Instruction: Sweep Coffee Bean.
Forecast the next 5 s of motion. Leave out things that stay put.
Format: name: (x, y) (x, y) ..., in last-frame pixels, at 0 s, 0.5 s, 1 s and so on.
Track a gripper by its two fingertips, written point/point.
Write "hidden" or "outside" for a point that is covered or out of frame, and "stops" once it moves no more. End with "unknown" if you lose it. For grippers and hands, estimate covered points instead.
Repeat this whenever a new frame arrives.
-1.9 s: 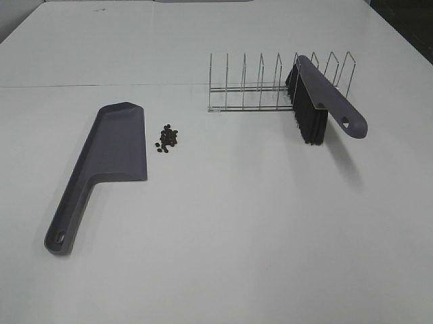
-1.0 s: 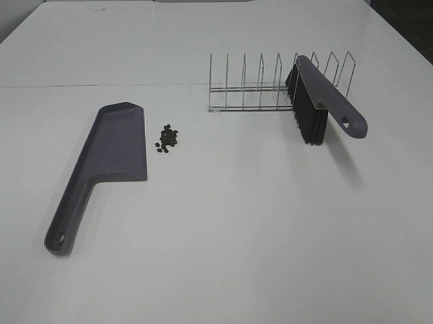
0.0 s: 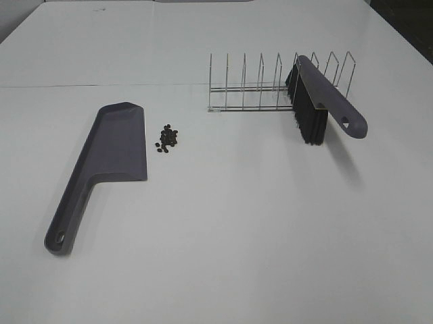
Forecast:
left gripper: outside outside outside outside outside outside outside (26, 146)/(71, 140) (48, 176)/(90, 171) (66, 196)/(106, 194) (72, 198)/(108, 198)

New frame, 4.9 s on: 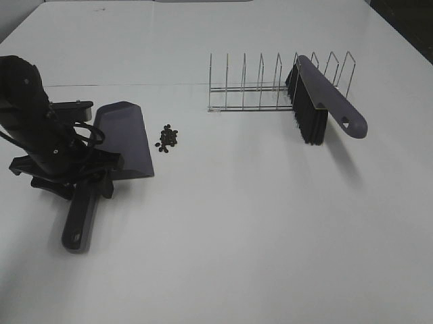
dark gray dustpan: (109, 161) (115, 163) (109, 165) (103, 166) stops
left gripper: (72, 198)/(109, 198) (77, 196)/(100, 199) (68, 198)/(92, 200) (61, 198)/(86, 201) stops
right gripper: outside outside outside outside outside outside outside outside (301, 72)/(337, 69) (302, 92)/(330, 90) (303, 98)/(324, 97)

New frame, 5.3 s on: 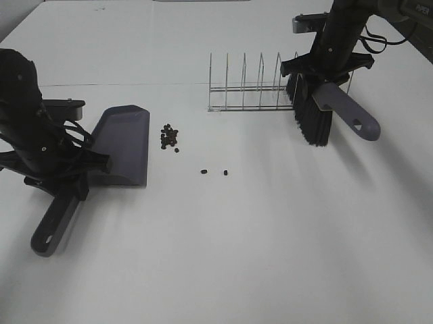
dark gray dustpan: (101, 166) (100, 166) (90, 153) (84, 172) (88, 174) (96, 171) (100, 171) stops
gray brush with black bristles: (325, 103) (339, 54) (350, 37) (332, 82) (323, 108) (303, 130) (260, 151) (211, 163) (165, 155) (171, 127) (216, 101)
dark coffee beans: (172, 140) (172, 140) (172, 140) (172, 140) (172, 140) (172, 140) (171, 139) (163, 139) (135, 140) (112, 145) (112, 145)
left gripper: (58, 197)/(83, 200) (57, 197)/(82, 200) (46, 185)/(72, 188) (40, 207)/(67, 209) (46, 208)/(72, 212) (54, 205)/(79, 208) (58, 205)/(83, 208) stops
right gripper: (305, 100)/(325, 98) (317, 49)/(339, 48) (323, 32)/(348, 30) (301, 79)/(326, 77) (294, 109)/(318, 106) (277, 127)/(300, 124) (238, 141)/(261, 139) (192, 150)/(215, 149) (146, 144)/(168, 142) (150, 114)/(173, 112) (192, 89)/(215, 86)

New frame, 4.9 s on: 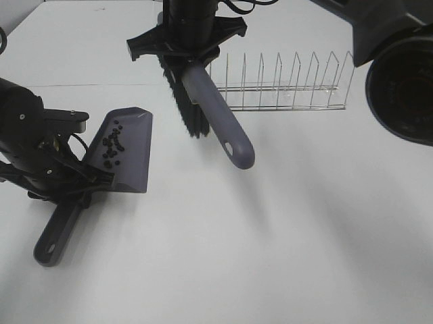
gray brush with black bristles: (200, 97) (259, 112) (319, 85) (360, 61) (352, 106) (344, 115) (335, 111) (325, 107) (323, 105) stops
right gripper: (176, 82)/(199, 80) (235, 106)/(257, 103) (293, 81)/(316, 78) (328, 57)/(353, 55) (322, 103)/(345, 100) (320, 109)/(342, 106) (313, 104)/(334, 102) (306, 100)/(326, 98) (306, 91)/(335, 88) (306, 81)/(346, 79) (320, 88)/(364, 86)

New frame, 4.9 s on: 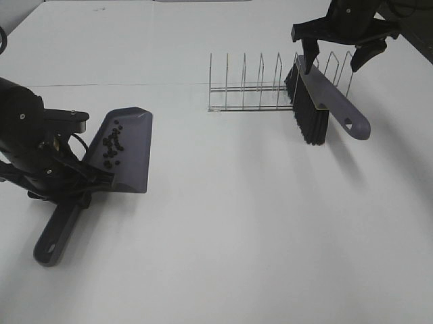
dark gray dustpan: (103, 171) (102, 171) (102, 171) (134, 162) (150, 162) stops
dark coffee beans: (112, 145) (112, 145) (111, 146) (141, 137) (155, 139) (155, 142) stops
left gripper: (60, 205)/(85, 208) (60, 205)/(85, 209) (59, 205)/(84, 209) (93, 195)/(117, 199) (111, 194)/(135, 198) (92, 186)/(133, 191) outside outside outside outside outside
right gripper: (306, 74)/(354, 72) (358, 125)/(391, 122) (409, 175)/(428, 172) outside outside outside outside outside outside outside outside

